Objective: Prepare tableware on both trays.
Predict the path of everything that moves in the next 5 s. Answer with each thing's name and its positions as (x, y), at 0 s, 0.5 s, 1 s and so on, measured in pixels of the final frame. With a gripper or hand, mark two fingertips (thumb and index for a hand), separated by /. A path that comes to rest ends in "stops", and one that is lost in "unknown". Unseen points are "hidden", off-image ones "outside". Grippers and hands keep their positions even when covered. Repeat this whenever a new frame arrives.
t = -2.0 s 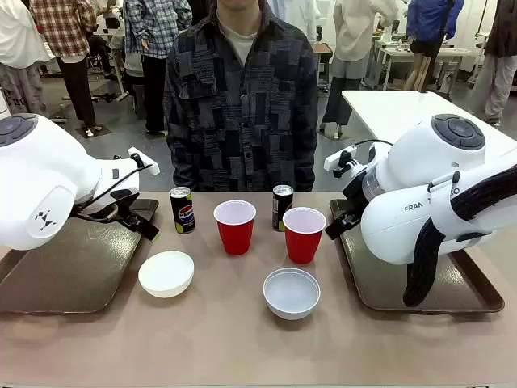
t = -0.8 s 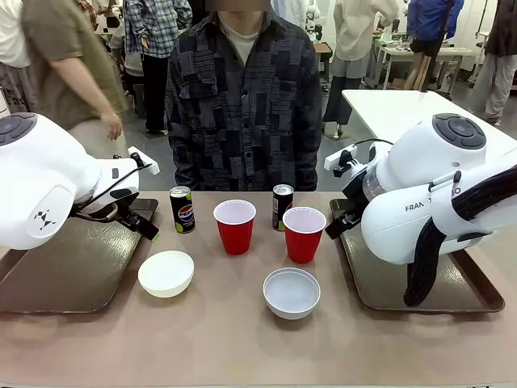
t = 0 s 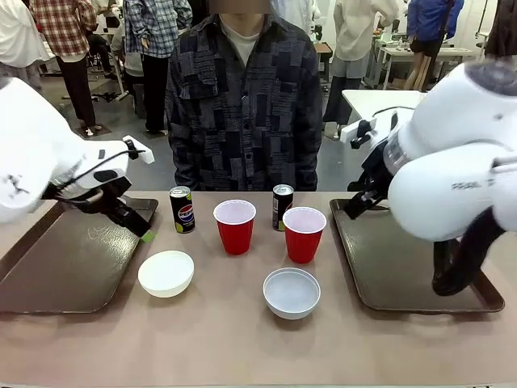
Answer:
red plastic cup: (235, 227) (235, 227) (235, 227) (235, 227) (235, 227) (235, 227) (235, 227) (235, 227) (235, 227) (233, 204) (232, 146)
hand on the right: outside outside outside outside outside outside outside (261, 179)/(266, 188) (234, 203)/(256, 216) (227, 196)/(244, 214) (221, 149)/(229, 168)
robot's left gripper: (150, 238)/(124, 221) (116, 246)/(93, 226) (111, 243)/(85, 223) (87, 230)/(74, 226) (19, 207)/(12, 223) outside outside outside outside (42, 197)/(18, 209) (122, 200)/(89, 197)
robot's right gripper: (380, 197)/(349, 217) (424, 212)/(388, 228) (432, 215)/(394, 231) (432, 230)/(409, 225) outside outside outside outside stops

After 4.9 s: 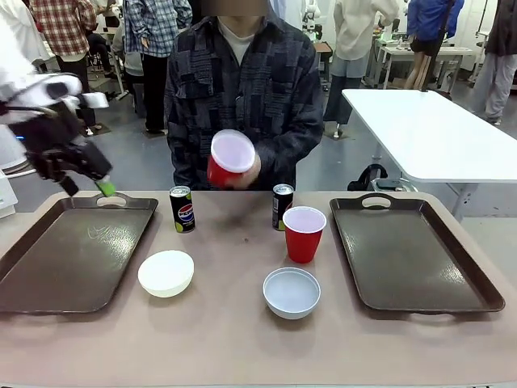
red plastic cup: (230, 158) (238, 98) (264, 93) (369, 167) (413, 207) stops
white bowl: (166, 274) (166, 274) (166, 274) (166, 274) (166, 274) (166, 274) (168, 274) (168, 271) (158, 253) (125, 232) (86, 228)
hand on the left: outside outside outside outside outside outside outside outside outside (200, 182)/(189, 188) (189, 169)/(180, 175)
hand on the right: (221, 159)/(229, 180) (222, 109)/(229, 120) (246, 96)/(273, 98) (348, 167)/(375, 165) (389, 207)/(416, 203) (351, 196)/(366, 192) outside outside outside outside outside
robot's left gripper: (111, 195)/(78, 195) (146, 226)/(113, 215) (157, 248)/(125, 236) (167, 264)/(135, 253) (166, 267)/(134, 256) (156, 275)/(152, 273) (155, 272)/(151, 271) (152, 271)/(149, 270) (142, 254)/(140, 254) (104, 229)/(103, 229) (62, 232)/(61, 232)

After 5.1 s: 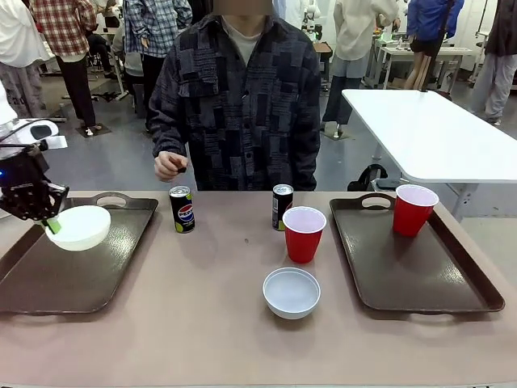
black Pepsi can: (183, 210) (182, 209) (158, 202) (109, 200) (85, 213) stops
white bowl: (78, 228) (58, 230) (50, 235) (45, 254) (34, 278) (32, 276) (54, 265) (78, 263) (86, 261) stops
hand on the left: (185, 165)/(177, 171) (197, 197)/(169, 207) (171, 201)/(153, 207) (123, 203)/(100, 206) (95, 210)/(75, 211) (83, 174)/(76, 172) (111, 188)/(109, 185) outside outside outside outside
robot's left gripper: (56, 232)/(54, 232) (36, 235)/(34, 235) (27, 240)/(25, 240) (33, 255)/(31, 256) (8, 278)/(6, 278) (7, 278)/(5, 278) (33, 267)/(32, 267) (60, 265)/(59, 265) (72, 265)/(59, 267) (81, 261)/(50, 265) (71, 256)/(37, 257)

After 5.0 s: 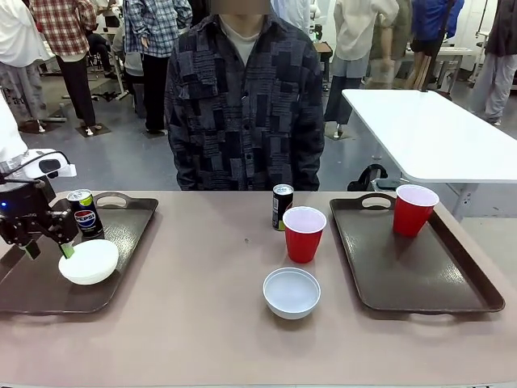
black Pepsi can: (282, 208) (282, 208) (282, 208) (278, 202) (257, 164) (233, 91) (230, 87) (247, 108) (271, 123) hidden (393, 251)
hand on the right: outside (291, 178)/(296, 189) (277, 191)/(287, 207) (263, 198)/(273, 207) (243, 157)/(256, 172) (216, 91)/(244, 89) (214, 89)/(234, 86) (231, 104)/(238, 108) (253, 111)/(263, 115) outside (382, 247)/(409, 260)
robot's left gripper: (71, 256)/(37, 257) (64, 253)/(28, 253) (62, 253)/(26, 253) (55, 225)/(32, 236) (12, 205)/(3, 228) outside outside stops
robot's right gripper: outside outside outside outside/(515, 202) (446, 240)/(404, 218) (394, 260)/(350, 243) (387, 259)/(344, 243) (384, 262)/(339, 252) (363, 261)/(321, 257) (390, 263)/(342, 264) (425, 270)/(372, 268)

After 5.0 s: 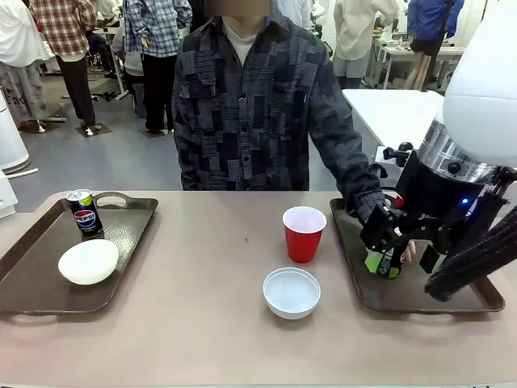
pale blue-grey bowl: (292, 293) (292, 293) (292, 293) (292, 293) (292, 293) (292, 293) (292, 293) (293, 293) (300, 298) (309, 307) (324, 306)
hand on the left: outside outside outside outside outside outside (199, 192)/(191, 199) (225, 193)/(221, 203) (258, 201)/(256, 217) (284, 214)/(284, 236) (290, 215)/(293, 240)
hand on the right: (382, 247)/(409, 260) (292, 172)/(296, 179) outside outside outside outside outside outside outside outside outside
robot's right gripper: (425, 270)/(372, 268) (411, 270)/(361, 268) (372, 280)/(326, 278) (369, 284)/(323, 281) (358, 288)/(314, 283) (343, 291)/(301, 289) (336, 297)/(304, 296) (325, 300)/(312, 299) (318, 297)/(316, 297) (331, 321)/(329, 321) (361, 303)/(358, 303)

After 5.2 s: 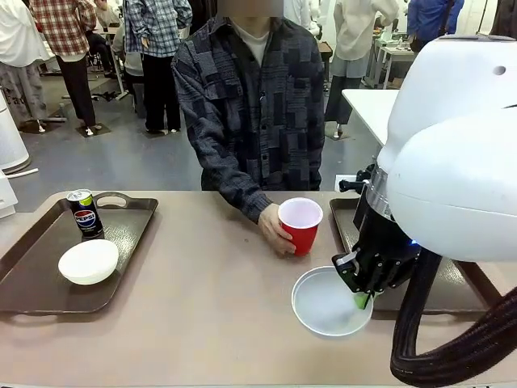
red plastic cup: (300, 226) (260, 119) (237, 70) (178, 139) (120, 208) stops
pale blue-grey bowl: (332, 302) (335, 300) (350, 279) (395, 285) (439, 291) (446, 283) (452, 275) (447, 267) (429, 260) (429, 264) (428, 266)
hand on the left: (288, 212)/(292, 238) (239, 116)/(269, 143) (216, 76)/(253, 86) (178, 140)/(183, 144) (141, 205)/(113, 202) outside outside outside outside outside outside
robot's right gripper: (364, 304)/(361, 304) (364, 307)/(362, 307) (382, 284)/(380, 284) (447, 292)/(445, 292) (470, 289)/(467, 290) (467, 290)/(465, 291) (478, 276)/(475, 277) (481, 271)/(478, 271) (455, 267)/(453, 267) (458, 272)/(452, 271) (474, 278)/(446, 273)

